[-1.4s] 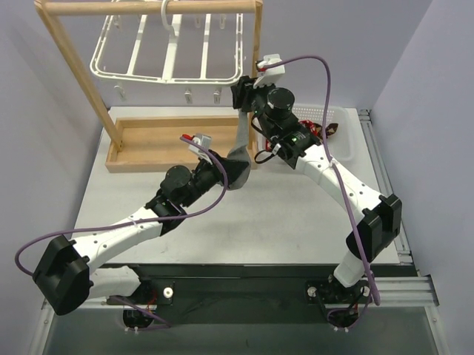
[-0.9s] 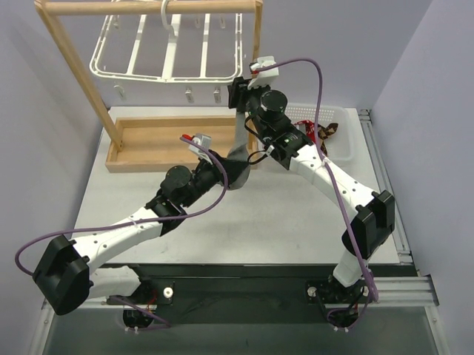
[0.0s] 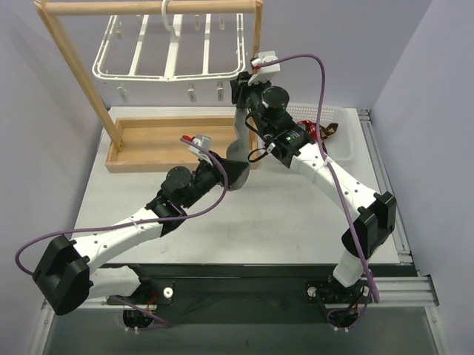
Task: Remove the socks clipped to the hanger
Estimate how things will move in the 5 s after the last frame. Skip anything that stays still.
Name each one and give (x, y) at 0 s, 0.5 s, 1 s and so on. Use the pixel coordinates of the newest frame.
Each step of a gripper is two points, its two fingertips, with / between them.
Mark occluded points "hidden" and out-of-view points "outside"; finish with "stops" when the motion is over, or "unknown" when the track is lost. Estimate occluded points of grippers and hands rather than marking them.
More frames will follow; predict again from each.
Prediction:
grey sock: (239, 146) (239, 148) (239, 147) (239, 149) (239, 151) (238, 149) (236, 152) (238, 154) (238, 152) (238, 152) (242, 178)
white clip hanger: (172, 43) (169, 44) (168, 44) (169, 45) (169, 47) (167, 47) (165, 50) (170, 48) stops
robot's left gripper: (247, 162)/(247, 162) (245, 168)/(245, 168) (245, 168)/(245, 168) (246, 168)/(246, 168) (246, 169)/(246, 169) (247, 170)/(247, 170) (248, 171)/(248, 171) (248, 171)/(248, 171) (248, 171)/(248, 171) (250, 172)/(250, 172) (250, 180)/(250, 180)
robot's right gripper: (234, 78)/(242, 77) (233, 86)/(241, 85) (231, 82)/(250, 81) (227, 90)/(244, 88) (231, 102)/(253, 98) (230, 88)/(243, 84) (224, 99)/(242, 93) (222, 101)/(243, 93) (218, 90)/(234, 84) (223, 85)/(229, 83) (222, 86)/(229, 83)

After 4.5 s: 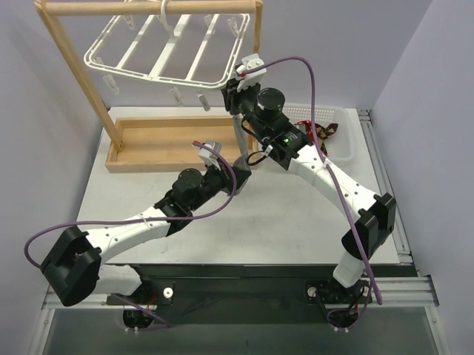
grey sock: (238, 152) (242, 178) (238, 192) (222, 189) (218, 176) (221, 180) (223, 180) (247, 164) (292, 114) (286, 131) (283, 138)
robot's left gripper: (250, 172)/(250, 172) (250, 183)/(250, 183) (249, 185)/(249, 185) (227, 169)/(227, 169) (231, 172)/(231, 172) (234, 173)/(234, 173) (235, 171)/(235, 171) (222, 168)/(230, 170) (195, 170)/(210, 171) (211, 180)/(224, 182) (227, 189)/(239, 193)
robot's right gripper: (223, 85)/(229, 82) (223, 85)/(230, 83) (219, 102)/(240, 94) (242, 140)/(267, 129) (240, 187)/(249, 167) (232, 195)/(238, 174) (228, 174)/(229, 172) (261, 152)/(263, 151) (311, 97)/(313, 97) (300, 121)/(312, 122) (298, 132)/(327, 136)

